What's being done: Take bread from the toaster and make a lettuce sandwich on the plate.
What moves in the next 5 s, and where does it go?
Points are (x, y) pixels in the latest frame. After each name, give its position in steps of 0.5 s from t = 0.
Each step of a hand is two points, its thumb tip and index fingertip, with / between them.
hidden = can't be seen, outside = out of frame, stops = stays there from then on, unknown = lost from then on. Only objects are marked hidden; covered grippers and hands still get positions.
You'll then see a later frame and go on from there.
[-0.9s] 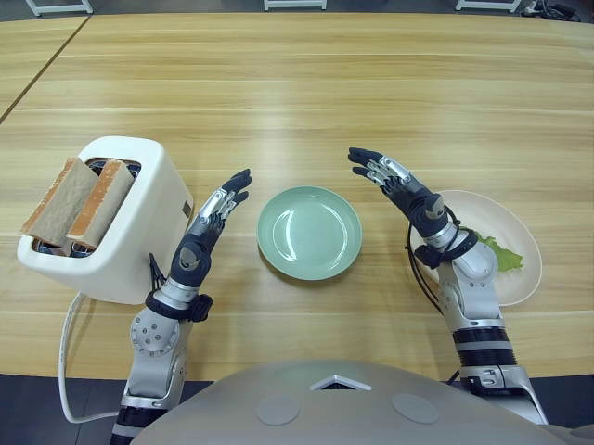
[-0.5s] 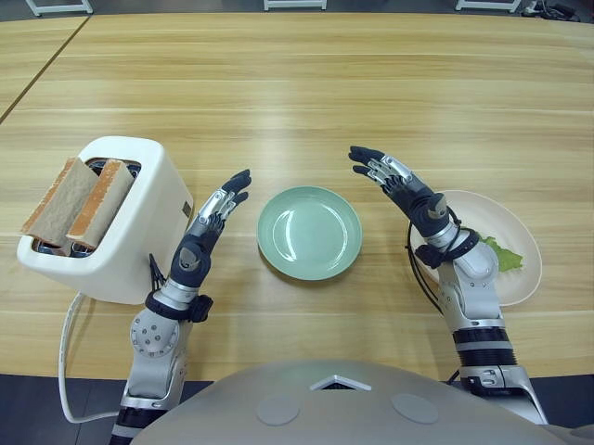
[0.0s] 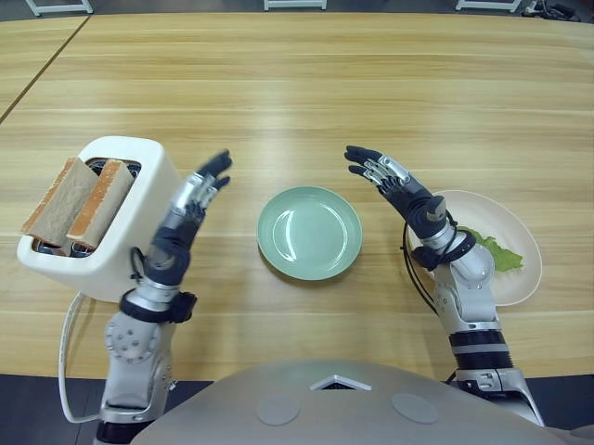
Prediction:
slice of bread: (61, 203) (61, 203) (61, 203) (58, 198) (42, 132) (259, 168) (309, 219) (306, 229) stops
green lettuce leaf: (471, 250) (471, 250) (471, 250) (471, 250) (471, 250) (471, 250) (471, 250) (471, 244) (454, 238) (371, 234) (301, 229)
left robot hand: (160, 254)/(227, 152) (114, 240)/(129, 172) (68, 226)/(31, 191) (58, 220)/(37, 199) outside (300, 188)/(304, 164) (307, 249)/(315, 206) (297, 257)/(296, 200) (285, 249)/(273, 183) (279, 246)/(269, 182) (275, 245)/(266, 183)
right robot hand: (439, 199)/(346, 147) (442, 200)/(350, 147) (445, 201)/(354, 147) (442, 201)/(352, 148) (439, 201)/(349, 149) (488, 165)/(397, 111) (463, 205)/(414, 152) (462, 232)/(439, 194) (454, 246)/(447, 222) (376, 238)/(363, 218) (310, 231)/(293, 210)

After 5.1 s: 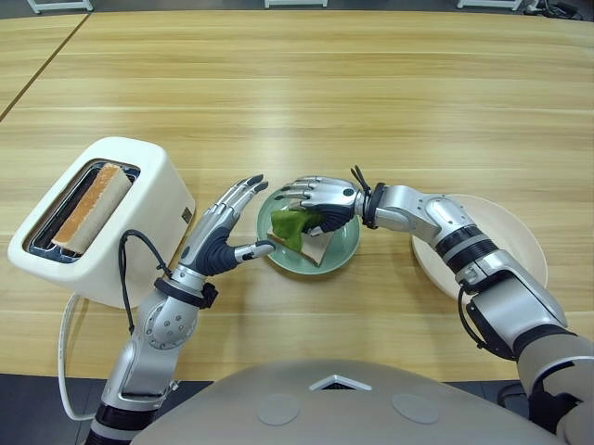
slice of bread: (305, 228) (305, 228) (305, 228) (305, 228) (305, 228) (306, 227) (307, 225) (308, 223) (308, 223) (306, 217) (300, 201)
slice of bread: (93, 209) (93, 209) (93, 209) (113, 161) (134, 114) (256, 137) (301, 191) (318, 214) (318, 214) (315, 208) (307, 191)
green lettuce leaf: (297, 227) (300, 235) (300, 235) (300, 235) (300, 235) (300, 234) (302, 232) (303, 231) (303, 231) (300, 224) (294, 207)
green plate: (308, 228) (308, 228) (308, 228) (308, 228) (308, 228) (309, 227) (311, 224) (312, 222) (312, 222) (309, 216) (302, 199)
left robot hand: (276, 246)/(267, 184) (265, 249)/(258, 172) (135, 235)/(85, 168) (135, 183)/(91, 128) (135, 131)/(97, 88) (255, 153)/(239, 117) (303, 222)/(296, 185) (321, 263)/(316, 198) (295, 281)/(292, 229) (261, 306)/(276, 279) (237, 281)/(272, 234)
right robot hand: (306, 231)/(289, 206) (324, 236)/(292, 183) (351, 246)/(316, 180) (357, 241)/(326, 174) (363, 236)/(335, 167) (380, 215)/(362, 146) (377, 218)/(359, 151) (376, 235)/(352, 172) (375, 283)/(349, 240) (377, 306)/(349, 283) (393, 268)/(337, 229)

